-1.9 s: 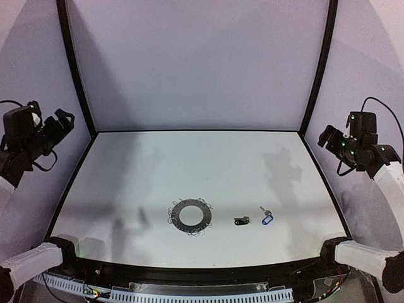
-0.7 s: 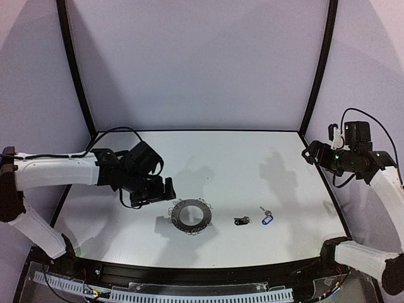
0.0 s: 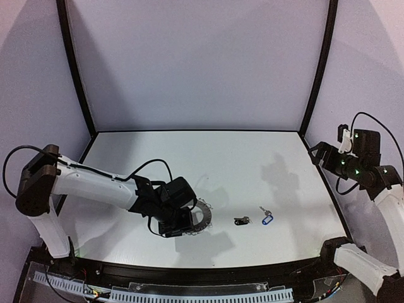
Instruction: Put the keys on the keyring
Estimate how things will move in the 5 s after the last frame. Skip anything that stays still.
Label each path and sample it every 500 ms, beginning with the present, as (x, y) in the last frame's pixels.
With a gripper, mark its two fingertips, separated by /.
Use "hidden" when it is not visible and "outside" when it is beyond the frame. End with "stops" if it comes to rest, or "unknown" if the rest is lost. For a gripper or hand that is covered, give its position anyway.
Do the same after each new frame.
large metal disc with keyrings: (191, 216) (191, 216) (191, 216) (194, 215) (204, 210) (210, 194) (205, 190) (206, 188) (210, 191) stops
left gripper: (192, 230)/(190, 213) (191, 229)/(190, 218) (191, 228)/(191, 225) (194, 223)/(194, 221) (205, 194)/(204, 192) (212, 181)/(212, 179) (210, 172)/(210, 169) (209, 168)/(209, 166) (209, 169)/(209, 166) (208, 170)/(208, 165) (207, 172)/(206, 164)
right gripper: (314, 164)/(308, 151) (318, 165)/(312, 150) (318, 165)/(312, 150) (318, 165)/(311, 149) (317, 166)/(306, 143) (301, 170)/(281, 148) (247, 172)/(238, 156) (217, 173)/(213, 162) (211, 170)/(210, 165) stops

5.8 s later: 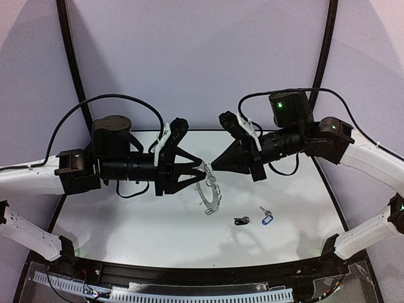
large metal disc with keyrings: (208, 189) (207, 194) (207, 196) (209, 195) (211, 194) (209, 196) (205, 200) (201, 204) (201, 203) (200, 205) (199, 207)
left gripper: (206, 176)/(203, 162) (206, 181)/(204, 170) (204, 183)/(203, 175) (201, 183)/(201, 177) (199, 183)/(198, 179) (196, 185)/(196, 183) (194, 190)/(194, 188) (192, 194)/(192, 192) (193, 193)/(193, 191) (192, 195)/(192, 193) (191, 196)/(191, 194)
right gripper: (211, 167)/(211, 165) (209, 172)/(209, 170) (212, 173)/(215, 167) (220, 168)/(229, 155) (229, 164)/(244, 143) (238, 168)/(253, 151) (249, 177)/(260, 170) (258, 187)/(267, 189) (253, 204)/(263, 203) (250, 219)/(258, 219) (247, 220)/(251, 222)

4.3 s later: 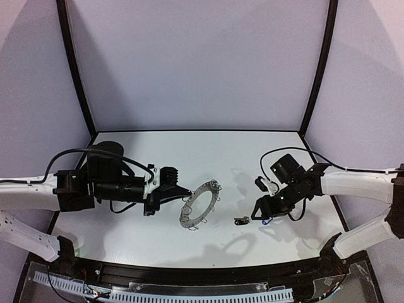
large metal disc with keyrings: (200, 205) (199, 206) (199, 207) (199, 207) (200, 203) (203, 205) (204, 214) (205, 219) (205, 223) (206, 226) (208, 217)
key with black tag: (242, 221) (242, 221) (242, 221) (243, 219) (247, 210) (238, 203) (224, 207) (217, 205) (214, 208) (215, 210) (215, 211)
left gripper: (193, 194)/(193, 193) (192, 196)/(192, 194) (191, 196)/(191, 194) (191, 196)/(191, 194) (194, 193)/(194, 191) (197, 194)/(197, 193) (200, 202)/(200, 200) (203, 204)/(203, 202) (204, 209)/(204, 207) (205, 213)/(205, 211) (206, 205)/(206, 203)
right gripper: (251, 218)/(261, 218) (248, 219)/(253, 221) (247, 221)/(249, 222) (248, 217)/(249, 218) (248, 205)/(249, 205) (239, 197)/(239, 195) (224, 203)/(224, 201) (215, 201)/(215, 199) (211, 201)/(211, 199) (209, 205)/(210, 203) (213, 206)/(213, 204)

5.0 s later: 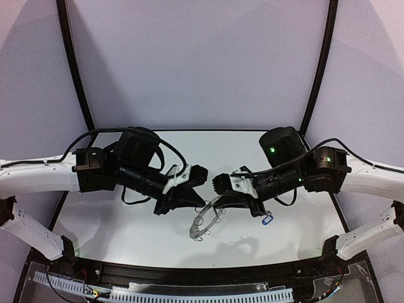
large metal disc with keyrings: (208, 217) (209, 218) (209, 218) (208, 219) (208, 220) (209, 220) (209, 220) (208, 222) (204, 227) (201, 229) (198, 229)
key with black tag: (215, 211) (214, 207) (214, 208) (214, 210) (214, 211) (215, 211) (215, 211) (214, 212) (212, 216) (209, 217) (205, 218)
left gripper: (206, 205)/(206, 203) (206, 205)/(206, 203) (206, 205)/(206, 203) (206, 205)/(206, 203) (206, 205)/(206, 203) (206, 205)/(206, 203) (206, 205)/(206, 203) (205, 207)/(205, 205) (203, 212)/(203, 210) (200, 214)/(200, 212) (197, 214)/(197, 213)
right gripper: (213, 206)/(213, 205) (213, 201)/(213, 199) (213, 202)/(213, 200) (212, 203)/(212, 201) (211, 203)/(211, 201) (211, 203)/(211, 201) (211, 203)/(211, 201) (211, 204)/(211, 202) (207, 208)/(207, 207) (203, 210)/(203, 208) (199, 210)/(199, 208)

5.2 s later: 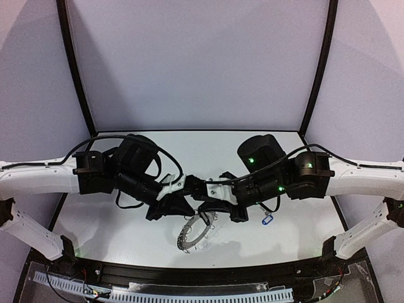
large metal disc with keyrings: (197, 229) (195, 224) (192, 228) (192, 229) (191, 233) (191, 240) (190, 244) (191, 230) (198, 206) (205, 197) (205, 195)
key with black tag: (204, 218) (200, 214) (199, 216) (198, 222) (198, 226) (199, 228) (201, 231) (200, 219) (201, 195) (209, 188) (211, 183)
left gripper: (195, 215)/(195, 213) (193, 212)/(193, 210) (191, 213)/(191, 211) (189, 218)/(189, 216) (189, 222)/(189, 220) (190, 225)/(190, 223) (191, 228)/(191, 226) (193, 228)/(196, 210) (196, 215)/(198, 179) (199, 192)/(186, 167) (203, 190)/(192, 169)
right gripper: (198, 210)/(198, 208) (196, 207)/(196, 205) (195, 207)/(195, 206) (193, 214)/(193, 212) (192, 219)/(192, 217) (191, 222)/(191, 220) (192, 225)/(191, 223) (194, 213)/(193, 211) (199, 190)/(199, 187) (205, 180)/(205, 178) (206, 176)/(205, 175)

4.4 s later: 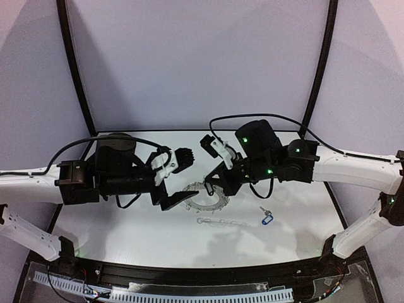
large metal disc with keyrings: (205, 197) (205, 195) (206, 194) (202, 190) (204, 190) (206, 189) (208, 188) (206, 187) (204, 198) (205, 194) (204, 191)
key with black tag: (209, 188) (210, 184) (212, 180) (211, 178) (211, 180) (211, 183) (211, 186) (211, 190) (213, 194) (213, 184) (213, 183)
left gripper: (199, 193)/(186, 167) (203, 190)/(191, 169) (207, 188)/(196, 172) (208, 189)/(198, 175) (208, 186)/(201, 177) (207, 184)/(203, 178) (207, 182)/(205, 181) (207, 187)/(207, 185) (209, 193)/(208, 189) (209, 184)/(207, 181) (209, 181)/(206, 177)
right gripper: (205, 181)/(205, 179) (206, 177)/(205, 175) (207, 173)/(206, 171) (206, 171)/(206, 169) (207, 173)/(207, 171) (208, 175)/(208, 173) (209, 177)/(208, 175) (210, 181)/(209, 179) (211, 186)/(209, 184) (211, 176)/(210, 174) (210, 175)/(209, 173)

